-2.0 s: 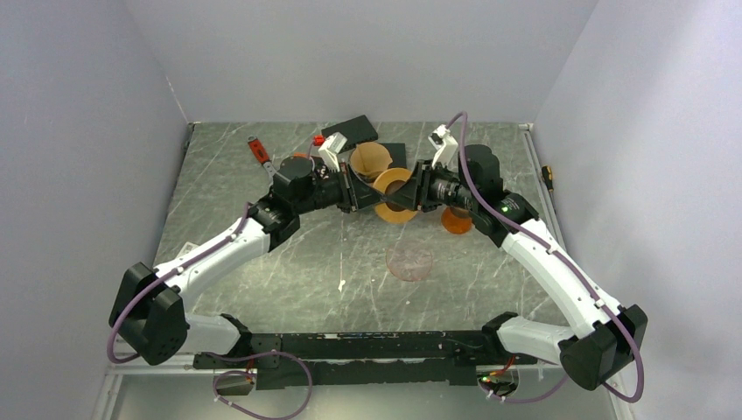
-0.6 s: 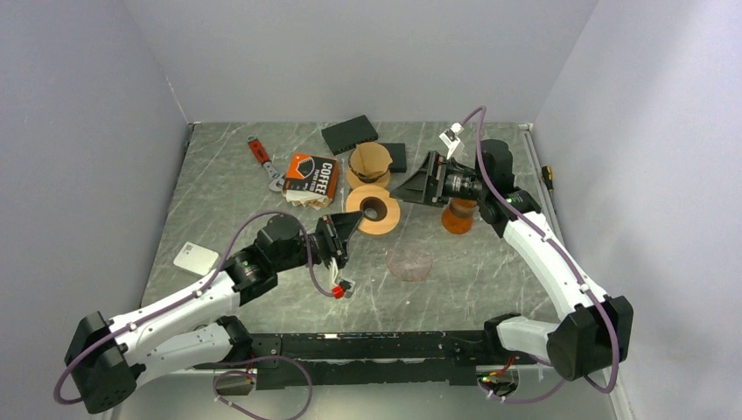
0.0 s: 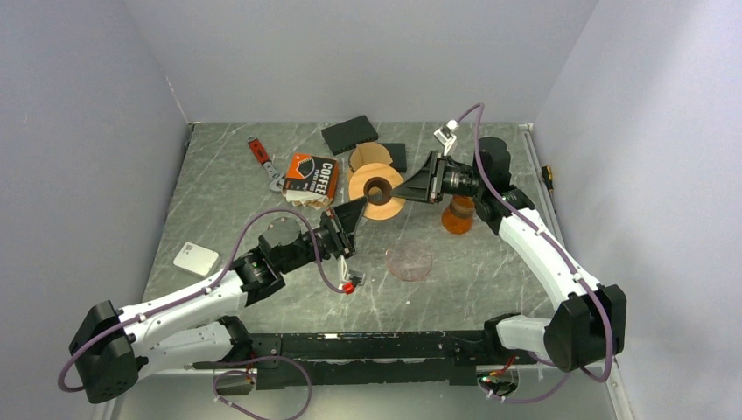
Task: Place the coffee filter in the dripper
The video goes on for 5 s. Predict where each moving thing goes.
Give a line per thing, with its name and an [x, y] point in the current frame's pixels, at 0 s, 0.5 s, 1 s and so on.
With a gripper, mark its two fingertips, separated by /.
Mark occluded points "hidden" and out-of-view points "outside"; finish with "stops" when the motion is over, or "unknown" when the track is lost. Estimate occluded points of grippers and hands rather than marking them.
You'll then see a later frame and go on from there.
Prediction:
wooden ring holder: [377, 190] [380, 188] [404, 187] [439, 186] [462, 187] [466, 192] [465, 196] stops
robot's left gripper: [367, 200]/[366, 200] [369, 191]/[363, 210] [351, 177]/[362, 214] [317, 184]/[348, 204] [310, 193]/[342, 204] [314, 199]/[346, 208] [315, 200]/[346, 209] [317, 202]/[349, 211] [317, 201]/[348, 210] [329, 221]/[360, 225] [365, 242]/[392, 247]
robot's right gripper: [391, 192]/[393, 194] [394, 190]/[395, 190] [422, 183]/[423, 184] [455, 184]/[456, 184] [477, 196]/[478, 197] [480, 195]/[481, 197] [477, 201]/[477, 203] [477, 201]/[480, 208] [481, 192]/[494, 215] [467, 179]/[486, 196] [441, 182]/[467, 192]

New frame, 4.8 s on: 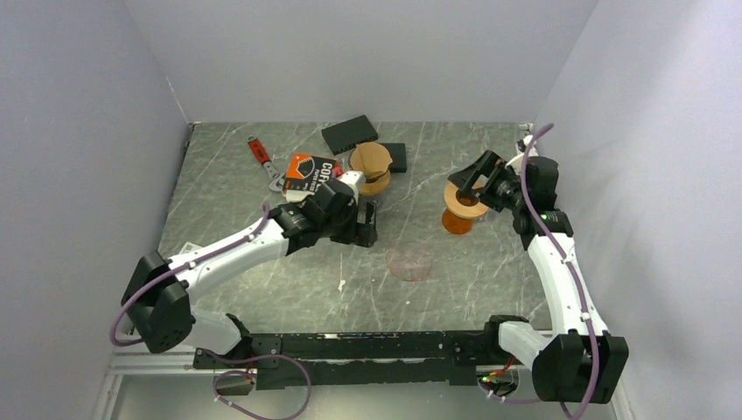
clear pinkish dripper cone: [410, 261] [410, 261] [412, 261] [422, 231] [426, 200] [425, 192] [426, 193] [425, 191] [443, 167] [470, 161] [473, 177]
robot's left gripper: [345, 231]/[375, 236] [369, 248]/[393, 252] [391, 253]/[395, 254] [401, 239]/[401, 239] [407, 173]/[407, 173] [411, 178]/[411, 178] [408, 181]/[409, 181] [398, 161]/[423, 176] [334, 143]/[364, 157] [272, 175]/[304, 176] [267, 183]/[300, 183]
robot's right gripper: [451, 176]/[474, 190] [443, 184]/[470, 194] [445, 182]/[473, 192] [450, 167]/[478, 176] [447, 171]/[471, 176] [440, 185]/[455, 188] [443, 194]/[444, 194] [444, 190]/[445, 190] [448, 168]/[449, 169] [491, 170]/[492, 170] [496, 186]/[496, 187]

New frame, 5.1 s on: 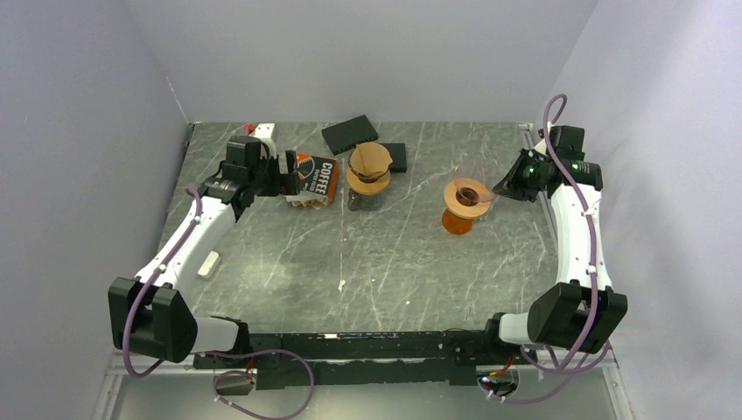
robot's left gripper: [267, 183]/[300, 183] [279, 179]/[309, 180] [306, 150]/[330, 148] [386, 153]/[406, 155] [432, 172]/[448, 175] [442, 183]/[456, 185] [442, 178]/[457, 180] [435, 164]/[454, 173] [354, 127]/[385, 142] [268, 193]/[298, 186] [283, 210]/[294, 196]
robot's right gripper: [496, 190]/[496, 190] [491, 191]/[499, 196] [483, 178]/[504, 191] [488, 167]/[508, 182] [487, 174]/[499, 184] [486, 179]/[493, 186] [485, 181]/[492, 188] [488, 157]/[510, 175] [467, 147]/[493, 160] [461, 142]/[487, 155] [461, 143]/[486, 155]

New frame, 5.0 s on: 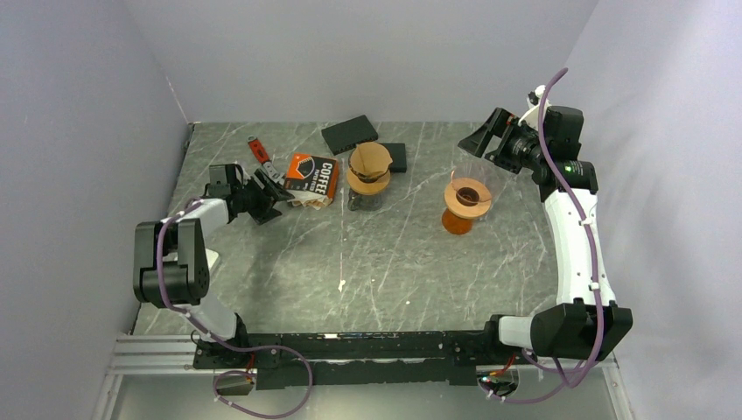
white paper coffee filter: [307, 197] [307, 197] [305, 197] [302, 196] [311, 175] [325, 146] [341, 123] [389, 161] [398, 173] stops
robot's left gripper: [281, 212]/[293, 197] [290, 206]/[296, 196] [291, 198]/[292, 196] [290, 199]/[290, 199] [283, 199]/[283, 199] [270, 164]/[270, 164] [314, 129]/[314, 129] [361, 156]/[361, 156] [370, 157]/[370, 157] stops
robot's right gripper: [461, 143]/[486, 155] [462, 142]/[488, 153] [462, 142]/[488, 153] [462, 142]/[488, 153] [462, 140]/[488, 151] [463, 134]/[488, 146] [462, 130]/[487, 139] [454, 130]/[475, 136] [427, 145]/[443, 140] [403, 167]/[417, 158] [403, 167]/[416, 160]

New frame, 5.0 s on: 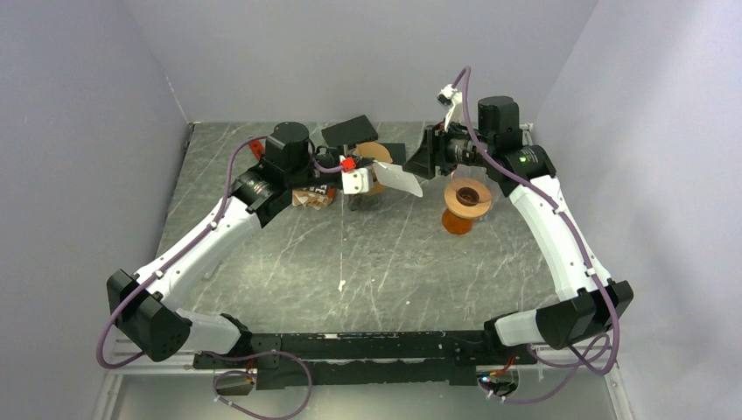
white paper coffee filter: [398, 179] [390, 181] [399, 176] [398, 166] [419, 141] [440, 151] [462, 161] [483, 172] [480, 178] stops
robot's left gripper: [374, 161]/[374, 161] [375, 158]/[375, 158] [376, 156]/[376, 156] [373, 133]/[382, 166] [359, 122]/[383, 154] [372, 148]/[398, 160] [400, 155]/[427, 161] [424, 156]/[448, 160] [433, 159]/[456, 162] [435, 164]/[460, 168] [438, 166]/[463, 170]
robot's right gripper: [404, 166]/[416, 159] [400, 174]/[415, 165] [404, 169]/[417, 161] [405, 163]/[405, 163] [434, 138]/[435, 138] [490, 145]/[491, 145] [498, 167]/[499, 167] [492, 175]/[493, 175] [479, 174]/[493, 178] [473, 173]/[497, 179] [470, 174]/[499, 181]

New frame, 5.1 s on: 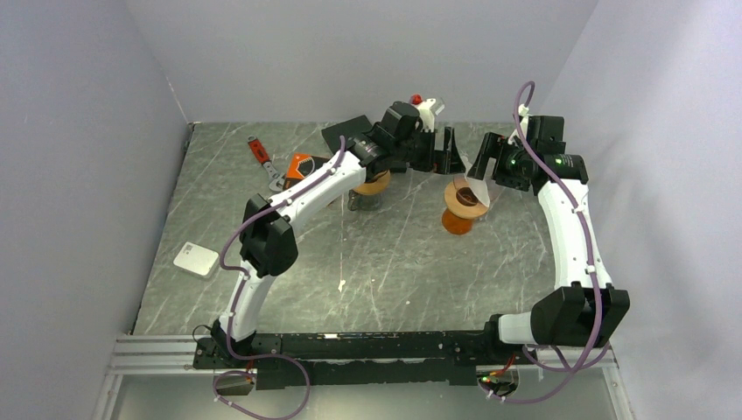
robot's right gripper: [470, 174]/[499, 181] [469, 173]/[499, 181] [471, 169]/[501, 177] [474, 171]/[505, 180] [477, 173]/[502, 182] [472, 184]/[494, 193] [473, 189]/[490, 196] [478, 192]/[487, 197] [474, 180]/[499, 191] [473, 184]/[497, 193] [470, 194]/[492, 201]

